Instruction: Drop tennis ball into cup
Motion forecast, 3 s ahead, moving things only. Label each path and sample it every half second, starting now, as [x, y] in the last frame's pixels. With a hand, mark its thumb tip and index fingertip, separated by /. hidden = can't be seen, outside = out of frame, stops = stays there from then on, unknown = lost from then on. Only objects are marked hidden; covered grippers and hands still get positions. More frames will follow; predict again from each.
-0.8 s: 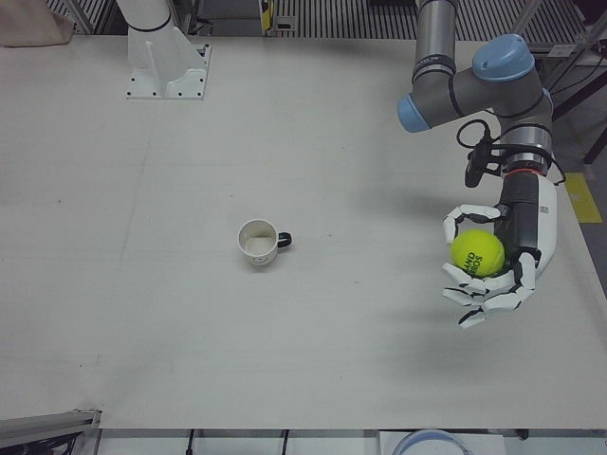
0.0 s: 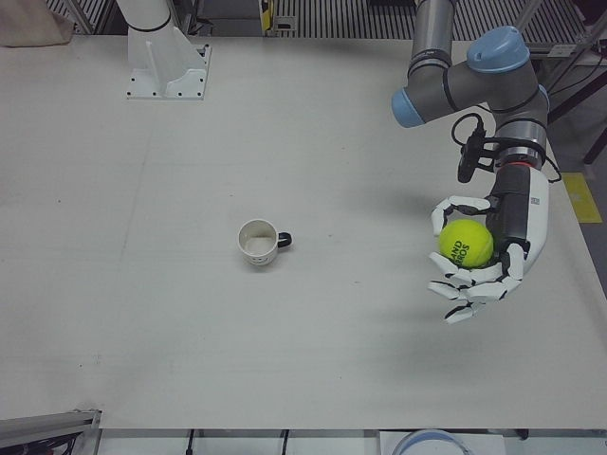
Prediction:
yellow tennis ball: [466, 244] [392, 233] [318, 223] [270, 213] [262, 219] [259, 227] [256, 233]
white robot hand: [437, 234]/[431, 255] [371, 221]/[360, 241] [304, 209]/[289, 227] [262, 198]/[245, 216] [246, 200]/[226, 228] [233, 203]/[211, 243] [223, 206]/[199, 255]

